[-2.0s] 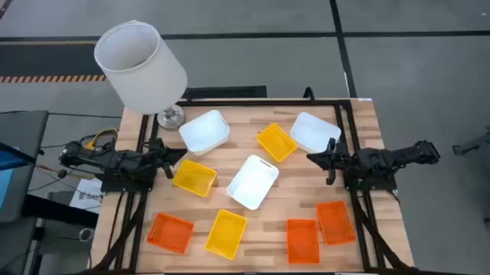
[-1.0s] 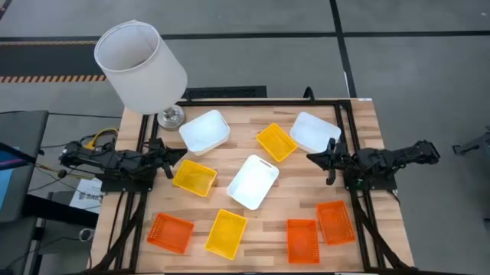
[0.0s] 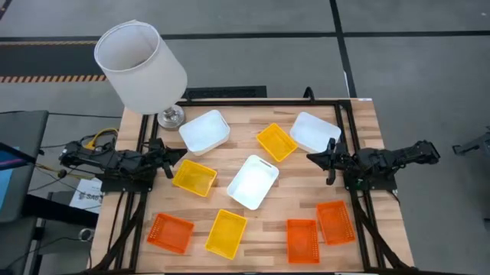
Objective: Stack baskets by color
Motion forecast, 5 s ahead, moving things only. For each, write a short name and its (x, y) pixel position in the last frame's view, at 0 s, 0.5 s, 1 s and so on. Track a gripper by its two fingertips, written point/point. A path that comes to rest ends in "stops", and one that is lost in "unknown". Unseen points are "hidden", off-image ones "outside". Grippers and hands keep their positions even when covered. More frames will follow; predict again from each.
robot's left gripper: (187, 151)/(187, 151) (187, 149)/(187, 149) (187, 149)/(187, 149) (185, 144)/(185, 144) (167, 125)/(162, 126) (168, 124)/(162, 127) (176, 124)/(172, 127) (179, 128)/(175, 132) stops
robot's right gripper: (307, 156)/(307, 156) (307, 155)/(307, 154) (307, 154)/(307, 154) (319, 140)/(318, 139) (329, 118)/(331, 112) (303, 113)/(308, 108) (301, 128)/(307, 123) (308, 152)/(314, 144) (307, 153)/(312, 145) (313, 148)/(314, 147) (308, 128)/(308, 128)

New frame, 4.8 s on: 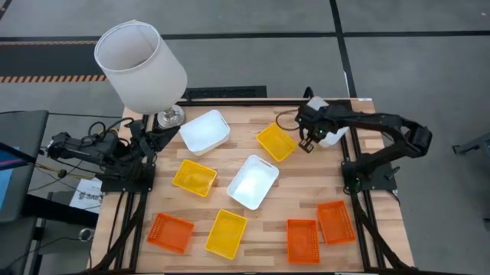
white plastic basket: (326, 122) (296, 140) (266, 157) (258, 174) (256, 182) stops
robot's right gripper: (313, 137)/(313, 136) (292, 136)/(292, 136) (278, 169)/(278, 169) (270, 184)/(270, 184) (273, 188)/(273, 188) (275, 190)/(273, 189) (272, 191)/(265, 183) (243, 154)/(241, 140) (219, 137)/(218, 124) (212, 147)/(210, 136) (220, 153)/(218, 143)

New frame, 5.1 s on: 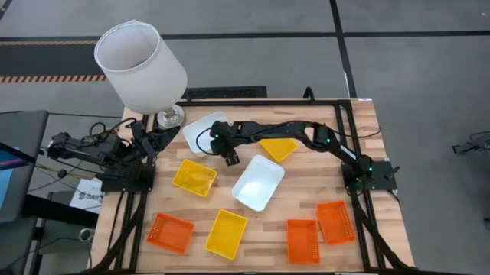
white plastic basket: (207, 133) (213, 132) (218, 96) (254, 105) (267, 158) (262, 178) (259, 179) (258, 178) (257, 185) (254, 183) (253, 182)
robot's right gripper: (220, 153)/(218, 144) (222, 147)/(222, 147) (223, 117)/(223, 117) (262, 123)/(262, 123) (291, 174)/(291, 174) (280, 189)/(280, 189) (276, 188)/(276, 188) (275, 188)/(275, 188) (275, 193)/(274, 192) (272, 189)/(268, 185) (259, 169)/(255, 158)

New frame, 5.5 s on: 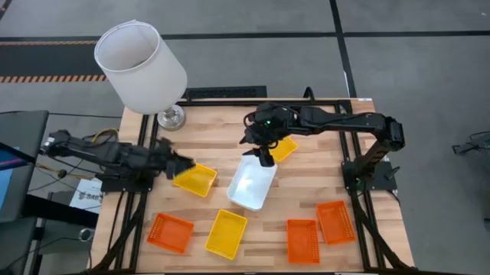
yellow plastic basket: (194, 178) (194, 178) (194, 178) (194, 178) (197, 178) (219, 155) (254, 117) (276, 100) (280, 117) (276, 133) (276, 138)
robot's left gripper: (194, 160)/(196, 165) (188, 179)/(189, 186) (183, 158)/(185, 165) (183, 158)/(185, 166) (183, 156)/(185, 164) (183, 156)/(185, 164) (184, 152)/(186, 160) (183, 145)/(187, 153) (182, 141)/(187, 148) stops
robot's right gripper: (242, 154)/(239, 143) (215, 160)/(215, 149) (200, 174)/(200, 164) (200, 171)/(201, 162) (205, 168)/(205, 167) (206, 146)/(206, 146) (250, 95)/(250, 95) (300, 86)/(300, 86) (306, 114)/(306, 114) (286, 128)/(287, 128) (285, 133)/(285, 133)

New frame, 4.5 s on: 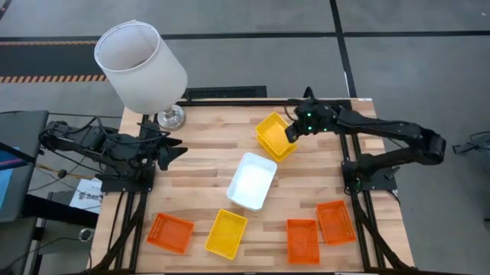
white plastic basket: (252, 182) (252, 182) (252, 182) (252, 182) (252, 182) (252, 182) (251, 182) (243, 178) (234, 172) stops
white plastic basket: (252, 183) (252, 183) (252, 183) (252, 183) (252, 183) (252, 183) (251, 183) (243, 179) (234, 173) stops
white plastic basket: (252, 181) (252, 181) (252, 181) (252, 181) (252, 181) (252, 181) (251, 181) (243, 177) (234, 170) stops
yellow plastic basket: (276, 133) (276, 138) (276, 140) stops
robot's right gripper: (286, 128)/(287, 128) (285, 133)/(285, 133) (285, 133)/(287, 132) (285, 137)/(288, 135) (282, 135)/(286, 132) (276, 159)/(277, 156) (279, 189)/(279, 189) (260, 178)/(260, 178) (247, 145)/(247, 145) (249, 204)/(248, 200) (242, 237)/(235, 225)

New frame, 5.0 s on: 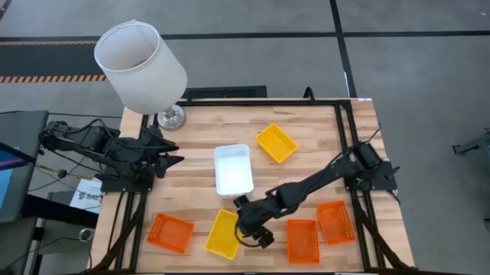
yellow plastic basket: (226, 234) (226, 234) (233, 222) (264, 165) (280, 132) (275, 138) (272, 140) stops
robot's right gripper: (242, 237)/(235, 225) (245, 238)/(237, 228) (246, 232)/(245, 231) (263, 217)/(263, 217) (278, 144)/(278, 144) (272, 149)/(272, 149) (268, 151)/(269, 150) (266, 151)/(269, 149) (274, 174)/(282, 170) (305, 218)/(317, 217) (307, 233)/(318, 231)

